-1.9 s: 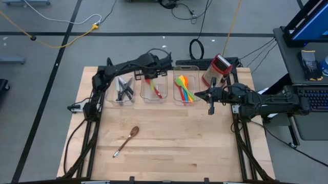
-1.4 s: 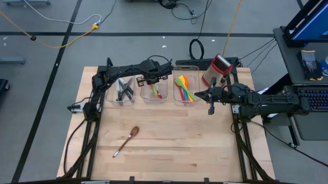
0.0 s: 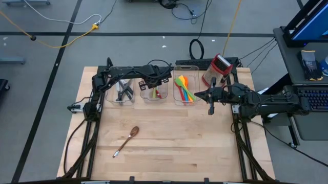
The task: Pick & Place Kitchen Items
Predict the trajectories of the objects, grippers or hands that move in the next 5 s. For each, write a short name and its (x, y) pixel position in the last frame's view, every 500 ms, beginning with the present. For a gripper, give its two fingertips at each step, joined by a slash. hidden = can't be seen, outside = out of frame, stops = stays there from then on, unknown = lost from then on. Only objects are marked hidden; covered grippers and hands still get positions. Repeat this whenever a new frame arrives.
robot's left gripper: (152, 85)/(155, 84) (152, 85)/(156, 84) (155, 74)/(158, 73) (159, 84)/(163, 84) (160, 119)/(163, 120) (141, 129)/(144, 132) (132, 128)/(136, 130) (126, 134)/(134, 138) (124, 137)/(131, 140) stops

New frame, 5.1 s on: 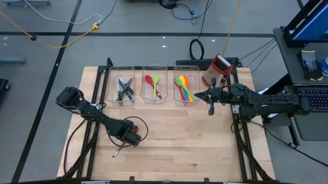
brown wooden spoon: (126, 141) (127, 141) (128, 141) (129, 141) (132, 141) (141, 141) (154, 120) (168, 94) (162, 75) (154, 73) (154, 78)
robot's left gripper: (126, 139)/(129, 140) (128, 139)/(128, 139) (129, 139)/(129, 139) (130, 139)/(131, 139) (134, 139)/(135, 139) (139, 139)/(139, 139) (163, 126)/(164, 126) (173, 91)/(173, 91) (166, 71)/(167, 71) (152, 69)/(153, 69) (155, 76)/(155, 76)

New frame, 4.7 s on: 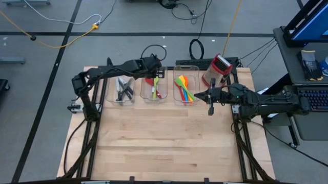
brown wooden spoon: (153, 75) (154, 80) (155, 84) stops
robot's left gripper: (153, 73)/(154, 73) (155, 79)/(156, 79) (155, 80)/(157, 81) (156, 78)/(160, 78) (156, 68)/(160, 68) (156, 71)/(160, 74) (161, 86)/(165, 89) (160, 94)/(162, 99) (142, 101)/(141, 106) (129, 104)/(127, 110) (133, 112)/(131, 117)

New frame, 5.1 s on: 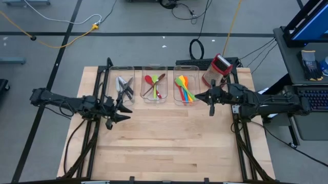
robot's right gripper: (195, 96)/(195, 96) (204, 97)/(204, 97) (203, 100)/(203, 100) (207, 101)/(207, 101) stops

